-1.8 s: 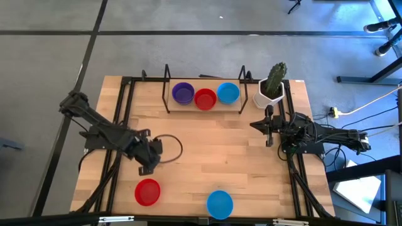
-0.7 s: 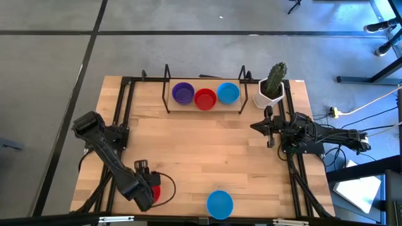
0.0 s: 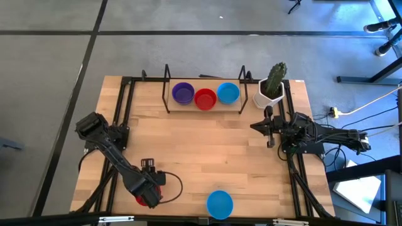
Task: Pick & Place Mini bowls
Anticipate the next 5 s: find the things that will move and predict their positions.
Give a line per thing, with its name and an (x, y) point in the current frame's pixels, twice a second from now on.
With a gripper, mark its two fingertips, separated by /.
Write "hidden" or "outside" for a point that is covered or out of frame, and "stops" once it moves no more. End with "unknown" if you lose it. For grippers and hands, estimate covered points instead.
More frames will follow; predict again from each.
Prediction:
red mini bowl: (148, 192) (149, 192) (152, 184) (151, 160) (150, 155) (159, 158) (164, 152) (180, 129) (195, 106) (203, 94) (204, 93)
robot's left gripper: (153, 175)/(153, 184) (154, 178)/(154, 182) (158, 174)/(158, 174) (149, 147)/(149, 147) (146, 145)/(146, 145) (156, 145)/(156, 145) (158, 144)/(158, 144) (166, 126)/(166, 126) (189, 90)/(189, 90) (200, 82)/(200, 82) (199, 82)/(199, 82)

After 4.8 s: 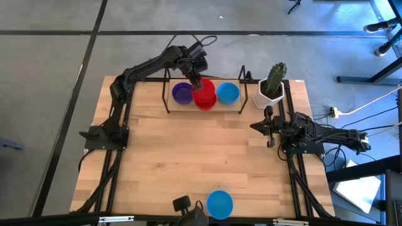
red mini bowl: (203, 91) (205, 95) (204, 97) stops
robot's left gripper: (199, 81)/(199, 81) (201, 84)/(201, 85) (201, 87)/(201, 87) (202, 88)/(202, 90) (203, 84)/(204, 90) (199, 87)/(199, 91) (171, 100)/(171, 100) (162, 114)/(162, 114) (157, 128)/(157, 128) (157, 134)/(157, 134) (159, 132)/(159, 132)

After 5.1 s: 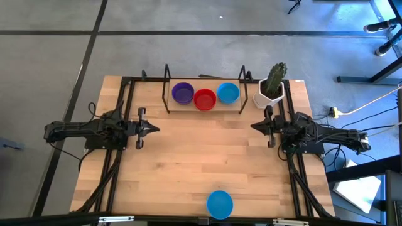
blue mini bowl: (220, 205) (220, 205) (220, 205) (220, 205) (220, 203) (222, 201) (224, 195) (227, 188) (227, 169) (226, 148) (236, 136)
robot's right gripper: (250, 127)/(250, 127) (247, 136)/(247, 136) (227, 164)/(227, 163) (219, 194)/(214, 187) (219, 196)/(211, 185) (220, 195)/(212, 186) (219, 187)/(212, 178) (220, 179)/(213, 170) (220, 173)/(220, 172) (216, 150)/(216, 149) (234, 110)/(234, 110)

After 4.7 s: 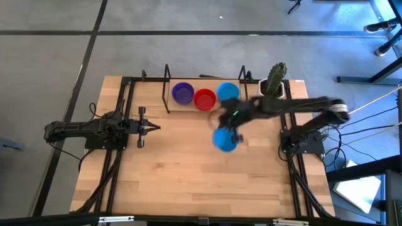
blue mini bowl: (225, 139) (243, 134) (260, 129) (261, 128) (255, 121) (239, 101) (226, 88) (228, 88) stops
robot's right gripper: (217, 129)/(217, 129) (246, 114)/(246, 114) (258, 117)/(258, 117) (254, 118)/(254, 118) (255, 113)/(255, 113) (231, 84)/(231, 84) (226, 74)/(226, 74) (227, 76)/(227, 76) (227, 82)/(227, 82) (228, 84)/(228, 82) (227, 86)/(227, 80)

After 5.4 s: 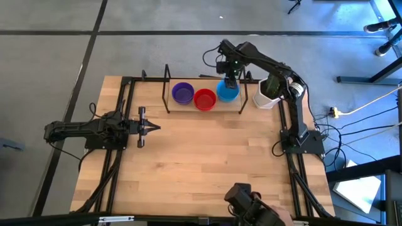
robot's left gripper: (160, 128)/(160, 128) (160, 128)/(160, 128) (161, 123)/(161, 123) (160, 119)/(160, 119) (159, 122)/(159, 123) (158, 128)/(158, 128) stops
robot's right gripper: (226, 82)/(227, 75) (215, 84)/(214, 78) (231, 96)/(231, 96) (277, 103)/(277, 103) (259, 124)/(259, 123) (253, 128)/(253, 128) (251, 129)/(251, 129) (250, 130)/(250, 130) (248, 132)/(248, 132) stops

